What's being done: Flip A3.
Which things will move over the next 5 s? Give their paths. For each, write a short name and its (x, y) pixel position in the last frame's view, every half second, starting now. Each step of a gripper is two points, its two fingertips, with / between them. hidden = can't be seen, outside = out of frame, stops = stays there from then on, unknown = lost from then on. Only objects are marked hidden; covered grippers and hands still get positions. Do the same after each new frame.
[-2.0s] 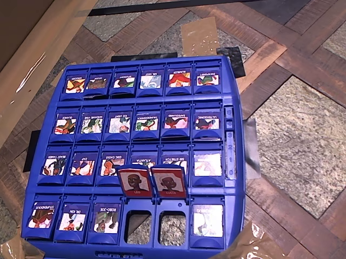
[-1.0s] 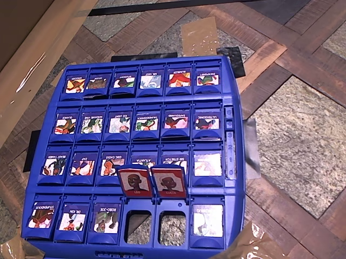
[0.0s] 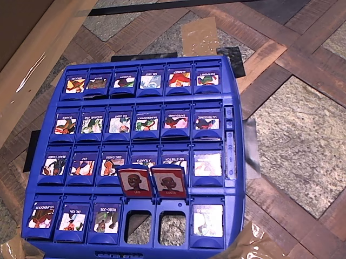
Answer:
blue flip tile with Leo character card: (136, 182) (136, 182) (136, 182) (136, 182) (136, 182) (136, 182) (136, 182) (136, 190) (137, 222) stops
red robot gripper: outside outside outside outside (91, 51)/(88, 39) (104, 90)/(102, 79) (123, 147)/(122, 137) (133, 170)/(131, 161) (132, 184)/(130, 175) (115, 140)/(113, 130) (70, 62)/(64, 52)

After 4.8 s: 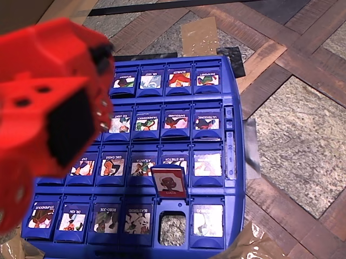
red robot gripper: (97, 97)/(95, 85) (28, 11)/(19, 3) outside outside outside outside outside outside outside outside outside

